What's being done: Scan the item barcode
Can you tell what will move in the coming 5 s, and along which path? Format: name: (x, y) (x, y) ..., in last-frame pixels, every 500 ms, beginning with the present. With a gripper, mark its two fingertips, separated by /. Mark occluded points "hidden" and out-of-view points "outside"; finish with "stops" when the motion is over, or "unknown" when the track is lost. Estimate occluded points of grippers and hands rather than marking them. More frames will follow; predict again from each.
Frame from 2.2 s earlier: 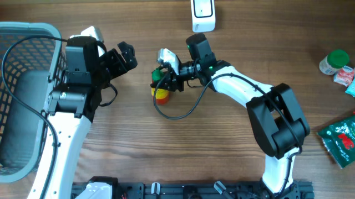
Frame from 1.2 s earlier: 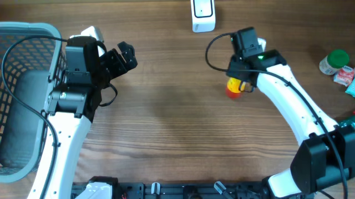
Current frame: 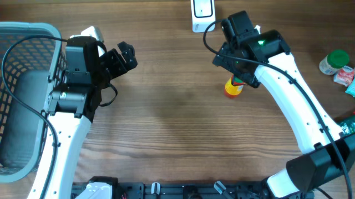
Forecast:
red sauce bottle with yellow label and green cap: (235, 85) (235, 86) (234, 87) (234, 88) (234, 88) (234, 89) (227, 90) (219, 91) (219, 91) (218, 91) (211, 94)
robot's right gripper: (223, 62)/(250, 76) (221, 74)/(247, 64) (228, 78)/(241, 74) (228, 72)/(246, 79) (225, 81)/(250, 81) (231, 80)/(243, 81) (217, 79)/(233, 92) (236, 54)/(254, 76) (235, 66)/(245, 89) (216, 75)/(226, 97) (204, 82)/(216, 101)

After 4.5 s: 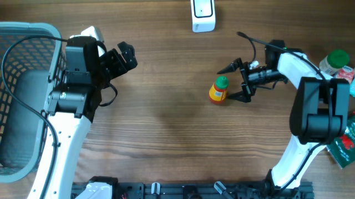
red sauce bottle with yellow label and green cap: (219, 91) (211, 94) (204, 97) (201, 98) (201, 99) (205, 99) (216, 99) (226, 99) (236, 114) (239, 115) (236, 81)
robot's right gripper: (217, 74)/(227, 96) (204, 81)/(216, 100) (198, 89)/(207, 106) (204, 84)/(213, 101) (209, 91)/(222, 114) (191, 91)/(204, 113) (188, 95)/(196, 108) (217, 95)/(226, 108) (233, 117)/(243, 131) (233, 121)/(242, 134) (238, 72)/(245, 87)

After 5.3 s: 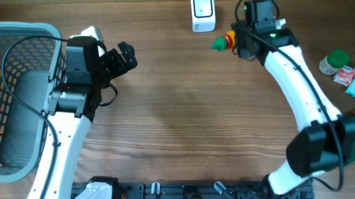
red sauce bottle with yellow label and green cap: (231, 40) (210, 10) (214, 13) (273, 48) (298, 73) (288, 74) (283, 74) (283, 74) hidden (283, 74) hidden
robot's right gripper: (237, 26)/(241, 42) outside/(223, 4) outside/(212, 1) (281, 37)/(285, 52) (301, 64)/(296, 82) (299, 71)/(293, 93) (307, 49)/(311, 67) (255, 70)/(269, 87) (260, 71)/(269, 85) (255, 81)/(260, 87) (276, 81)/(278, 84)

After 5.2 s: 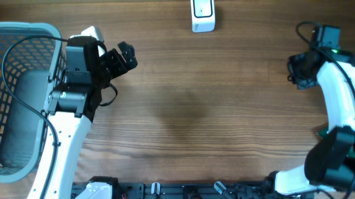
red sauce bottle with yellow label and green cap: hidden (312, 74) (314, 72) (323, 82) (331, 93) stops
robot's left gripper: (106, 61)/(132, 49) (106, 61)/(132, 49) (106, 61)/(132, 49) (106, 61)/(132, 49) (106, 61)/(132, 49) (106, 61)/(132, 49) (106, 61)/(132, 49) (106, 61)/(132, 49) (106, 61)/(132, 49) (106, 61)/(132, 49) (94, 68)/(123, 59)
robot's right gripper: (291, 73)/(293, 76) (324, 72)/(325, 80) (336, 65)/(337, 73) (331, 47)/(333, 56) (290, 14)/(308, 29) (279, 70)/(302, 79) (264, 83)/(290, 85) (265, 97)/(293, 93) (257, 101)/(280, 102) stops

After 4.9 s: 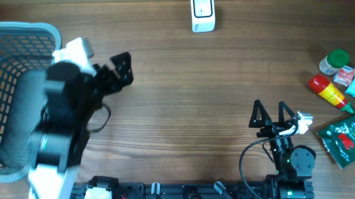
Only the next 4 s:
robot's left gripper: (100, 65)/(128, 55) (77, 101)/(108, 98) (95, 95)/(125, 103) (104, 104)/(132, 106) (101, 105)/(129, 106) stops
robot's right gripper: (257, 101)/(280, 102) (257, 101)/(280, 102) (257, 101)/(280, 102) (257, 101)/(280, 102) (257, 101)/(280, 102) (259, 100)/(282, 102) (257, 102)/(287, 100) stops

